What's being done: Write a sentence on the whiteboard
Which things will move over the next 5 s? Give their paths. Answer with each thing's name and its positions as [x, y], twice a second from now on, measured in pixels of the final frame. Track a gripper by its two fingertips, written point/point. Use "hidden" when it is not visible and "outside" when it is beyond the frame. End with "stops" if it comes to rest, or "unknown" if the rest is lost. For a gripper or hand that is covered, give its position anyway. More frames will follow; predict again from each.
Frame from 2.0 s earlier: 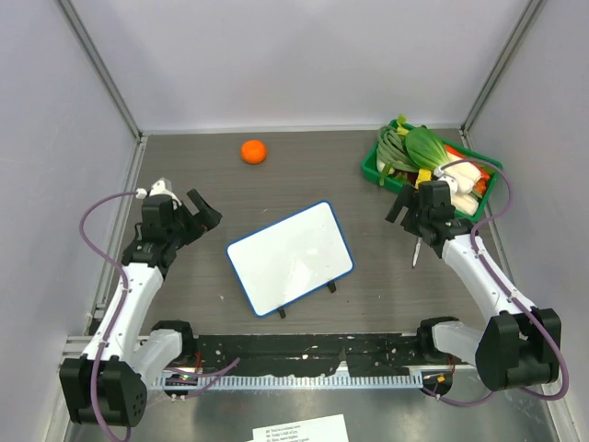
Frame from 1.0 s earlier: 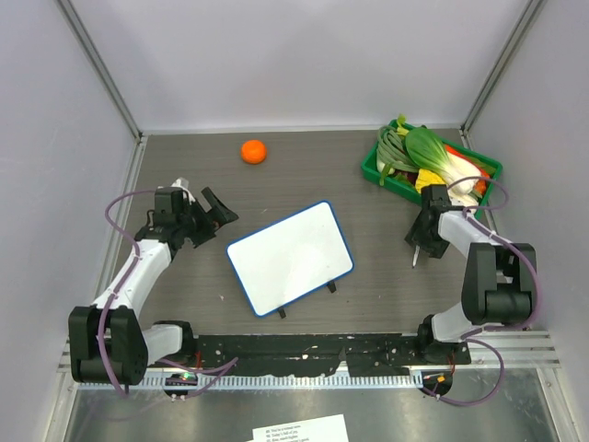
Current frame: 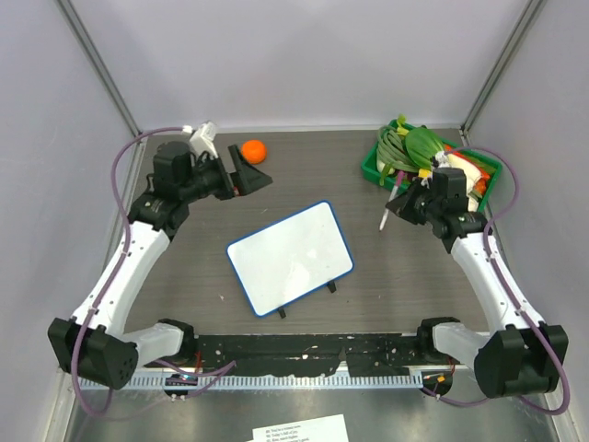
white marker with magenta cap: [391, 200] [339, 178] [334, 168] [333, 171] [323, 173] [304, 176] [304, 185] [307, 193] [309, 197] [310, 200] [311, 203]
robot's left gripper: [248, 183]/[270, 178] [284, 205]/[303, 202] [299, 206]/[313, 201] [328, 206]/[336, 203] [333, 196]/[333, 196] [302, 201]/[303, 201] [300, 209]/[301, 210] [302, 216]/[302, 216] [302, 223]/[302, 223] [302, 224]/[303, 225] [301, 228]/[301, 228]
robot's right gripper: [389, 207]/[390, 208] [339, 185]/[339, 185] [332, 174]/[333, 174] [331, 177]/[331, 178] [328, 181]/[329, 181] [320, 176]/[332, 179] [312, 181]/[315, 180] [304, 196]/[305, 194] [304, 204]/[305, 202] [300, 206]/[300, 205] [300, 210]/[301, 209]

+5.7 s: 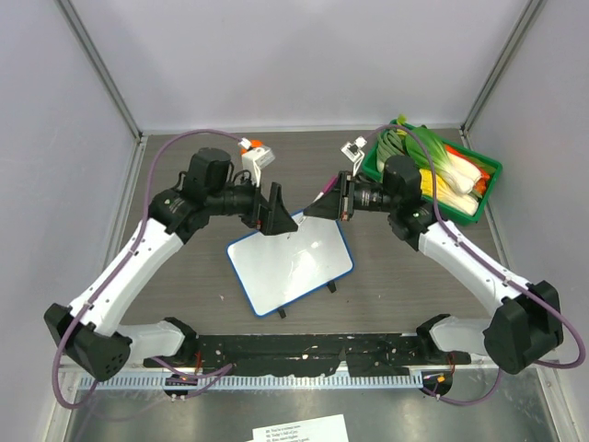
blue-framed whiteboard: [290, 259] [290, 259] [290, 259] [290, 259] [290, 259] [294, 254] [300, 252] [308, 253] [316, 255] stops
white marker with magenta cap: [312, 207] [337, 207] [348, 209] [350, 212] [352, 213] [352, 212] [352, 208] [351, 206] [351, 205] [351, 204] [354, 214]
robot's left gripper: [279, 214]/[298, 226] [259, 258]/[286, 257] [280, 302]/[302, 302] [276, 315]/[296, 313] [274, 318]/[291, 316] [274, 307]/[281, 306] [277, 302]/[280, 302] [283, 303]/[285, 303] [291, 307]/[298, 307] [276, 303]/[309, 303] [260, 276]/[293, 278]
robot's right gripper: [305, 212]/[306, 211] [335, 205]/[338, 205] [340, 210]/[342, 210] [343, 216]/[346, 216] [344, 216]/[346, 216] [345, 215]/[347, 216] [345, 210]/[347, 210] [345, 208]/[347, 208] [345, 206]/[347, 207] [345, 206]/[347, 206] [347, 216]/[349, 216]

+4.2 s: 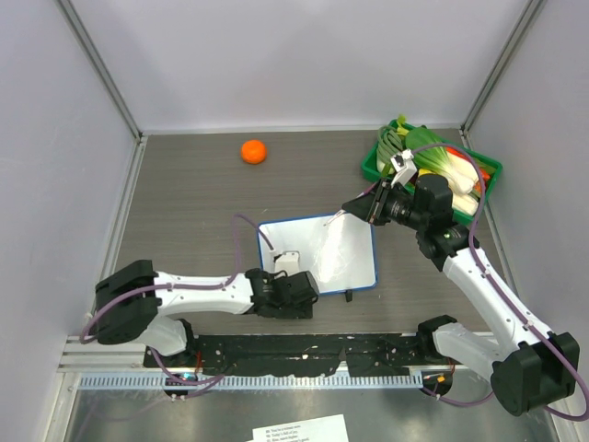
white marker with magenta cap: [351, 204] [352, 209] [356, 217] [359, 223] [363, 228] [360, 226] stops
robot's left gripper: [283, 310]/[309, 310] [271, 288]/[304, 289] [251, 271]/[283, 273] [239, 259]/[270, 259] [222, 242]/[245, 232] [217, 239]/[238, 230] [220, 240]/[240, 231] [221, 240]/[240, 231] [222, 240]/[241, 231] [219, 237]/[238, 229] [242, 252]/[255, 241]
robot's right gripper: [345, 206]/[347, 207] [345, 207]/[348, 207] [356, 222]/[359, 222] [364, 238]/[366, 238] [358, 230]/[360, 230] [350, 226]/[352, 226] [349, 223]/[351, 223] [349, 223]/[351, 222] [349, 222]/[351, 222] [351, 223]/[353, 223] [354, 227]/[356, 226]

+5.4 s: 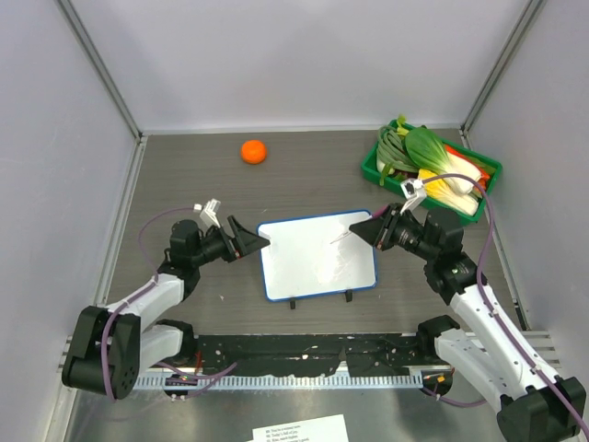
white marker with magenta cap: [358, 227] [344, 231] [328, 233] [322, 233] [323, 232] [323, 230] [324, 228] [324, 227] [324, 227] [327, 226] [334, 226]
robot's left gripper: [256, 246]/[268, 240] [247, 240]/[262, 238] [249, 219]/[269, 225] [297, 240]/[309, 253] [311, 253]/[311, 254] [311, 253]/[312, 254] [311, 252]/[311, 253] [311, 252]/[311, 253] [311, 253]/[312, 253] [303, 244]/[315, 259] [256, 227]/[279, 234]
robot's right gripper: [352, 227]/[354, 226] [338, 233]/[340, 232] [320, 236]/[322, 235] [314, 238]/[316, 237] [316, 236]/[318, 235] [311, 238]/[316, 235] [310, 244]/[314, 241] [309, 244]/[314, 241] [311, 241]/[312, 241] [313, 241]/[314, 240] [322, 237]/[323, 237]

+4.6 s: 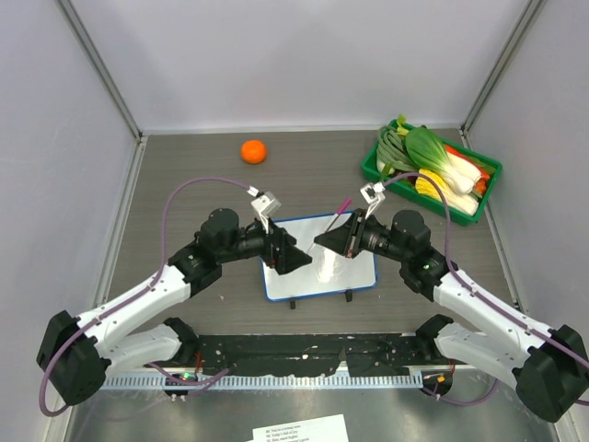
white marker with magenta cap: [329, 226] [336, 227] [332, 228] [326, 231] [321, 224] [317, 216] [312, 216] [312, 211] [312, 210] [312, 215] [312, 221]
robot's left gripper: [296, 240]/[311, 257] [245, 226]/[268, 229] [264, 237]/[278, 237] [273, 247]/[281, 247] [281, 250]/[282, 250] stops
robot's right gripper: [316, 239]/[317, 239] [325, 236]/[326, 235] [328, 233]/[330, 233] [319, 239]/[321, 238] [315, 227]/[317, 226] [306, 223]/[308, 222] [302, 223]/[304, 222] [302, 217]/[304, 216] [301, 218]/[303, 217] [302, 223]/[304, 222] [301, 229]/[303, 229]

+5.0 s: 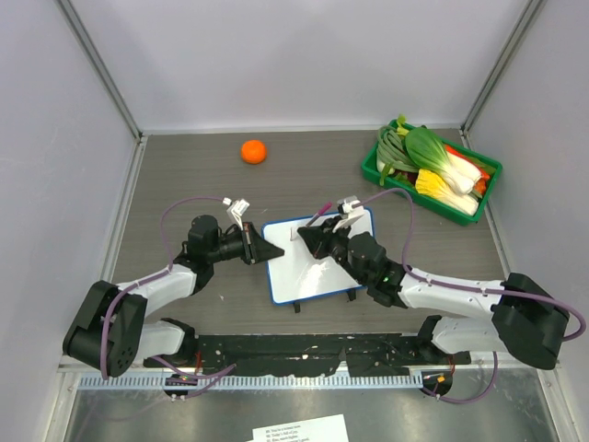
white marker with magenta cap: [312, 221] [312, 219] [313, 218] [314, 216] [316, 212] [314, 207] [314, 209] [315, 213] [317, 215] stops
robot's right gripper: [301, 229]/[303, 228] [303, 224]/[304, 223] [302, 225]/[304, 225] [305, 223]/[307, 223] [306, 219]/[308, 219] [304, 216]/[306, 215] [304, 217]/[306, 217] [305, 223]/[307, 223] [306, 228]/[308, 228] [310, 225]/[312, 225] [310, 223]/[312, 223]

